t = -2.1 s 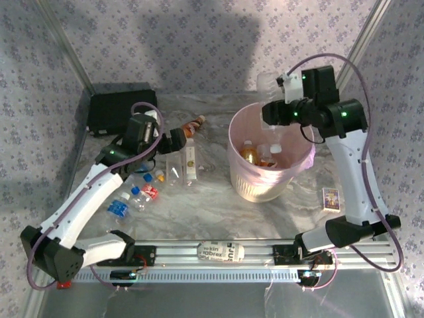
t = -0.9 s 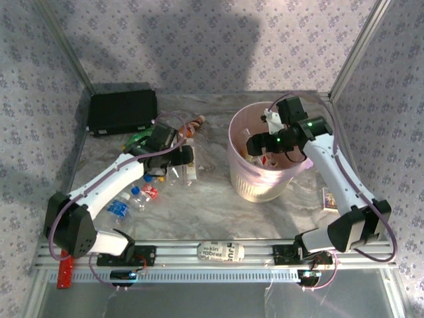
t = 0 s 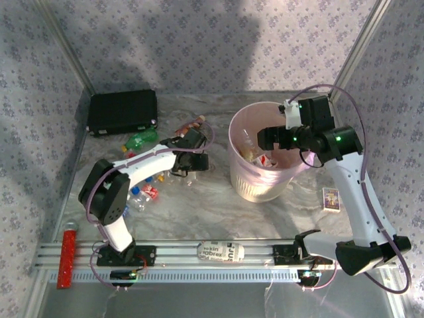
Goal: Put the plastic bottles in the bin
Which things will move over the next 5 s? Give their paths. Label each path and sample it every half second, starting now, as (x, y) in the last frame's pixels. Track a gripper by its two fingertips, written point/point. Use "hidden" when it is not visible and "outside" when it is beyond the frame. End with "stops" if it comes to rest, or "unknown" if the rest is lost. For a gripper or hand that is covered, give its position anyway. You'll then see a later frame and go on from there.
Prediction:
square clear bottle with cream label: (190, 162) (193, 162) (196, 150) (189, 137) (195, 132) (198, 131) (242, 110) (269, 109) (271, 137) (265, 152) (260, 155)
bin with pink liner: (270, 152) (270, 152) (270, 152) (270, 152) (270, 152) (270, 152) (276, 151) (279, 151) (278, 152) (276, 154) (276, 155)
robot's left gripper: (182, 166)/(202, 165) (187, 169)/(201, 167) (189, 155)/(201, 154) (184, 148)/(193, 147) (190, 143)/(198, 144) (188, 141)/(204, 143) (171, 147)/(191, 145) (163, 162)/(183, 158) (163, 164)/(183, 163) (160, 161)/(183, 161) (160, 165)/(182, 165)
robot's right gripper: (261, 138)/(286, 135) (262, 137)/(286, 134) (261, 129)/(285, 127) (203, 123)/(224, 114) (187, 119)/(204, 115) (194, 115)/(205, 113) (246, 79)/(257, 80) (277, 99)/(290, 99) (269, 130)/(282, 129) (259, 146)/(271, 145) (253, 148)/(274, 147)

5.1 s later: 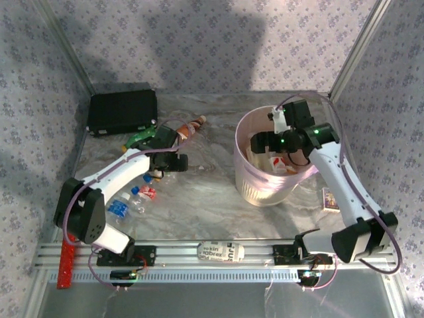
square clear bottle with red and white label: (169, 162) (169, 162) (169, 162) (173, 153) (181, 135) (192, 121) (201, 119) (205, 114) (228, 126) (251, 138) (274, 150)
robot's left gripper: (160, 166)/(182, 165) (160, 171)/(181, 170) (164, 173)/(180, 172) (166, 169)/(179, 168) (174, 153)/(185, 151) (187, 142)/(196, 143) (193, 141)/(201, 143) (184, 142)/(204, 146) (165, 153)/(185, 154) (149, 168)/(170, 169) (142, 175)/(165, 176)
robot's right gripper: (254, 146)/(275, 144) (265, 136)/(288, 133) (262, 132)/(283, 128) (257, 131)/(277, 124) (220, 114)/(241, 104) (188, 103)/(209, 97) (191, 101)/(203, 100) (199, 96)/(207, 95) (255, 74)/(264, 74) (273, 114)/(282, 113) (268, 136)/(277, 135)

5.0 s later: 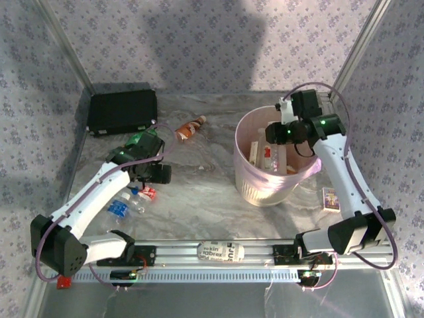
small bottle with red label and yellow cap: (146, 195) (146, 195) (146, 195) (147, 195) (155, 185) (174, 160) (185, 129) (189, 119) (190, 117) (215, 101) (260, 108)
robot's left gripper: (142, 175)/(165, 176) (136, 182)/(161, 182) (132, 202)/(157, 198) (136, 205)/(156, 201) (143, 204)/(158, 201) (165, 176)/(177, 173) (182, 139)/(192, 137) (185, 132)/(194, 131) (185, 132)/(194, 131) (179, 133)/(197, 132) (159, 149)/(180, 144)
robot's right gripper: (269, 136)/(277, 135) (257, 137)/(276, 138) (262, 123)/(283, 122) (263, 121)/(284, 121) (262, 115)/(284, 115) (240, 109)/(263, 105) (200, 108)/(221, 103) (180, 110)/(198, 108) (179, 110)/(190, 108) (199, 88)/(210, 88) (273, 84)/(288, 86)

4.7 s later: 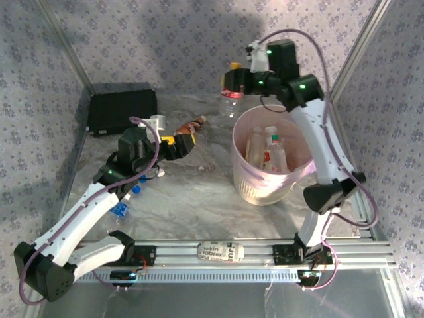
small bottle with red label and yellow cap: (232, 91) (279, 119) (290, 144) (287, 151) stops
brown drink bottle: (190, 128) (190, 128) (190, 128) (190, 128) (190, 128) (191, 128) (192, 127) (191, 120) (195, 116) (200, 110) (200, 109)
robot's left gripper: (174, 139)/(192, 137) (146, 155)/(169, 150) (140, 159)/(164, 157) (160, 135)/(183, 135) (173, 125)/(193, 129) (175, 132)/(194, 137) (178, 136)/(190, 139) (176, 130)/(187, 131) (180, 133)/(191, 135) (189, 127)/(199, 130) (190, 127)/(201, 129)
robot's right gripper: (224, 81)/(236, 81) (280, 104)/(295, 105) (281, 138)/(296, 139) (274, 140)/(292, 142) (266, 129)/(291, 130) (269, 129)/(294, 129) (270, 127)/(295, 127) (266, 115)/(291, 114) (222, 105)/(245, 101) (196, 101)/(212, 100) (201, 99)/(208, 99)

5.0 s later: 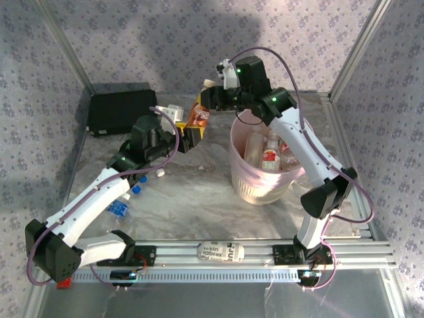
brown drink bottle: (200, 109) (221, 95) (233, 112) (245, 129) (257, 146) (260, 151) stops
green bottle with yellow cap: hidden hidden hidden hidden (140, 140) (140, 140) (139, 139) (148, 141) (162, 144) (171, 142) (174, 134)
clear unlabelled bottle with white cap: (153, 160) (153, 160) (153, 160) (153, 160) (153, 160) (153, 160) (153, 160) (159, 163) (168, 168) stops
blue bottle with red flower label: (138, 166) (138, 166) (138, 166) (138, 166) (138, 166) (138, 166) (138, 166) (141, 169) (146, 174) stops
robot's left gripper: (190, 127)/(201, 129) (176, 136)/(195, 138) (134, 150)/(153, 142) (127, 159)/(148, 152) (122, 143)/(145, 138) (122, 143)/(144, 138) (128, 141)/(150, 140) (133, 140)/(154, 142) (150, 144)/(169, 145) (161, 147)/(178, 149) (165, 139)/(178, 141)
robot's right gripper: (201, 99)/(208, 99) (221, 85)/(229, 85) (276, 93)/(284, 93) (261, 121)/(268, 122) (254, 134)/(261, 135) (259, 130)/(277, 132) (264, 129)/(283, 131) (265, 129)/(284, 131) stops

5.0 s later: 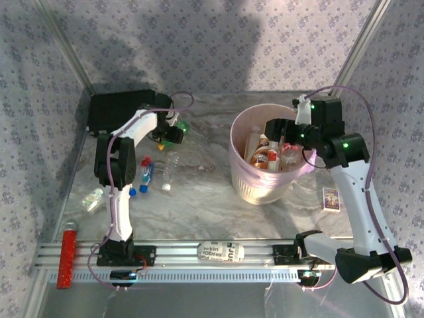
green bottle with yellow cap: (174, 134) (183, 121) (187, 120) (191, 120) (218, 103) (255, 88) (274, 114) (260, 131) (249, 141) (246, 142) (246, 144)
robot's left gripper: (165, 138)/(178, 141) (174, 125)/(187, 127) (183, 128)/(193, 129) (190, 125)/(198, 126) (189, 126)/(202, 127) (165, 154)/(184, 152) (158, 171)/(178, 170) (157, 176)/(175, 174) (157, 177)/(175, 175) stops
robot's right gripper: (268, 128)/(287, 130) (239, 114)/(258, 112) (195, 109)/(216, 103) (185, 109)/(204, 105) (191, 103)/(203, 101) (253, 78)/(267, 78) (274, 102)/(287, 105) (254, 127)/(266, 131) (249, 128)/(267, 133) (252, 121)/(265, 123) (247, 130)/(258, 131)

